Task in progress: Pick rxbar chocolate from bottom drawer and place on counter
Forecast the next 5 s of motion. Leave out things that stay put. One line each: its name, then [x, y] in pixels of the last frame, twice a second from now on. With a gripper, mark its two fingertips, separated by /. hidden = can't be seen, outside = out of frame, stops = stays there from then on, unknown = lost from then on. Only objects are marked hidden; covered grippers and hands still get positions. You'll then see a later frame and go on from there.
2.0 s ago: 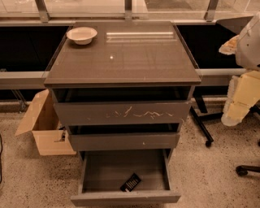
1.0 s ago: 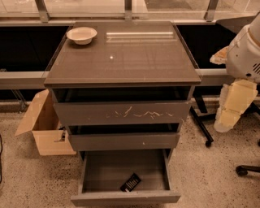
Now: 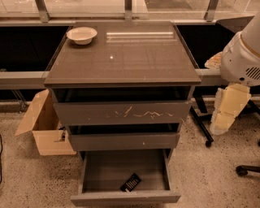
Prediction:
robot gripper: [206, 65]/[216, 132] [205, 70]/[213, 127] [202, 85]/[205, 113] [202, 77]/[209, 124] [201, 74]/[210, 133] [197, 78]/[207, 139] [189, 85]/[201, 144] [183, 93]/[196, 149] [175, 105]/[187, 159] [167, 119]/[177, 171] [158, 133]/[167, 182]

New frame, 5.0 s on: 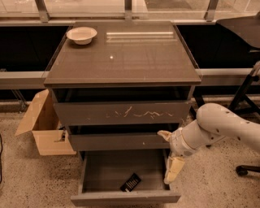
robot gripper: [158, 133]/[167, 182] [154, 133]/[162, 180] [150, 133]/[156, 178] [146, 138]/[154, 180] [143, 148]/[155, 188] [141, 150]/[153, 189] [138, 155]/[152, 193] [136, 159]/[152, 195] [135, 159]/[151, 193] [133, 159]/[151, 191] [131, 161]/[150, 191]

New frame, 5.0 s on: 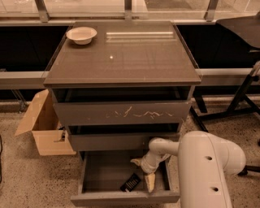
robot gripper: [131, 161]/[150, 191] [130, 162]/[151, 192] [130, 164]/[152, 193] [129, 163]/[152, 190] [127, 162]/[150, 188] [124, 164]/[147, 188] [122, 165]/[144, 189] [120, 167]/[143, 189] [119, 168]/[142, 189] [118, 170]/[140, 189] [120, 174]/[135, 187]

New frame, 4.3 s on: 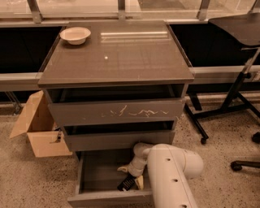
black chocolate rxbar: [128, 182] [127, 182] [126, 182] [128, 182] [135, 181] [142, 181] [145, 181] [146, 178] [147, 175] [147, 175] [145, 172]
robot gripper: [118, 169]/[141, 189] [119, 173]/[137, 188] [121, 176]/[132, 187] [124, 178]/[132, 186] [131, 178]/[138, 187] [138, 177]/[145, 188] [141, 177]/[147, 188] [142, 174]/[148, 185] [143, 171]/[149, 181] [143, 171]/[148, 181] [141, 169]/[147, 179]

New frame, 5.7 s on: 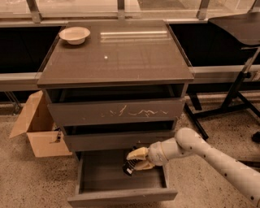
black chocolate rxbar: [132, 162] [124, 155] [121, 151] [118, 139] [117, 131] [119, 122] [123, 107] [129, 84] [132, 64] [132, 46] [129, 34]
robot gripper: [127, 158]/[134, 168] [119, 152]/[127, 161] [116, 149]/[124, 157] [112, 138]/[122, 145] [111, 130]/[121, 136] [113, 122]/[123, 127] [117, 107]/[127, 113] [122, 84]/[133, 91] [125, 64]/[136, 72] [127, 45]/[137, 55] [124, 31]/[134, 43]

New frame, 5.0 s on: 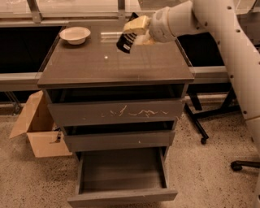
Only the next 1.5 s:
black chocolate rxbar: [129, 34] [129, 36] [127, 48] [126, 59]
robot gripper: [124, 31]/[134, 43] [123, 32]/[134, 44] [117, 25]/[140, 49] [112, 16]/[147, 54]

